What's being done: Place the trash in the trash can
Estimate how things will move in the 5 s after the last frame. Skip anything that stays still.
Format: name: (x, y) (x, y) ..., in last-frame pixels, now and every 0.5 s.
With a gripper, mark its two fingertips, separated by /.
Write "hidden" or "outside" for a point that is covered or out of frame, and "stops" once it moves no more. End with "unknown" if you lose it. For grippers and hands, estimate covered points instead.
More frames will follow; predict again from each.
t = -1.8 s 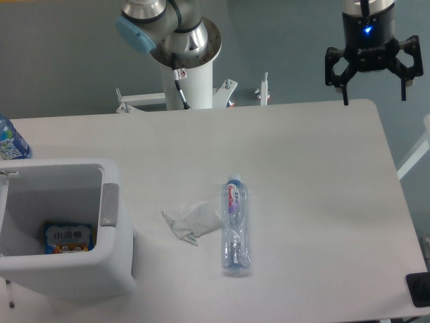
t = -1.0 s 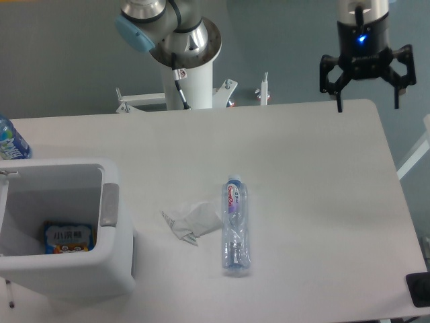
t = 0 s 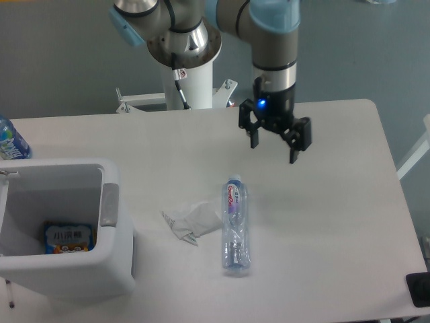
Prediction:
crumpled white wrapper: (193, 221) (193, 221) (193, 221) (193, 221) (189, 221) (182, 220) (190, 218) (199, 210) (183, 197) (138, 199) (88, 212)
clear plastic bottle: (236, 226) (236, 226) (236, 226) (236, 226) (234, 226) (226, 227) stops
gripper: (289, 161)/(254, 146) (253, 187)/(226, 164) (217, 207)/(197, 180) (204, 222)/(185, 195) (203, 220)/(192, 205) (198, 213)/(198, 213) (201, 214)/(201, 214) (227, 199)/(227, 199) (216, 182)/(216, 182) (138, 169)/(138, 169) (57, 180)/(57, 180)

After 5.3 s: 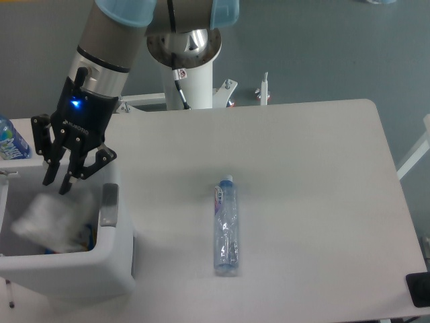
crumpled white wrapper: (54, 221) (84, 230) (87, 231) stops
gripper: (73, 194)/(39, 175) (109, 193)/(54, 171) (208, 197)/(154, 193) (254, 213)/(209, 211) (262, 224)/(222, 220) (249, 236)/(212, 230) (249, 238)/(213, 233) (247, 238)/(213, 232) (247, 236)/(213, 230) (243, 235)/(216, 231) (242, 235)/(217, 230)

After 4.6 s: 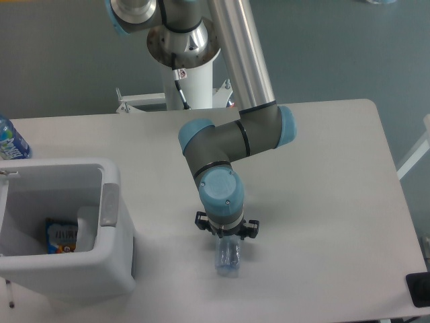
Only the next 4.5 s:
clear plastic bottle: (229, 227) (230, 227) (237, 226) (254, 224) (276, 230) (226, 222) (131, 215) (49, 216) (66, 226) (87, 235)
gripper: (243, 235)/(216, 231) (242, 235)/(217, 231) (241, 234)/(218, 230) (269, 232)/(242, 229) (313, 239)/(275, 238) (250, 224)/(207, 222) (136, 224)/(91, 216) (61, 231)/(18, 219) (69, 233)/(7, 214) (137, 234)/(75, 226)

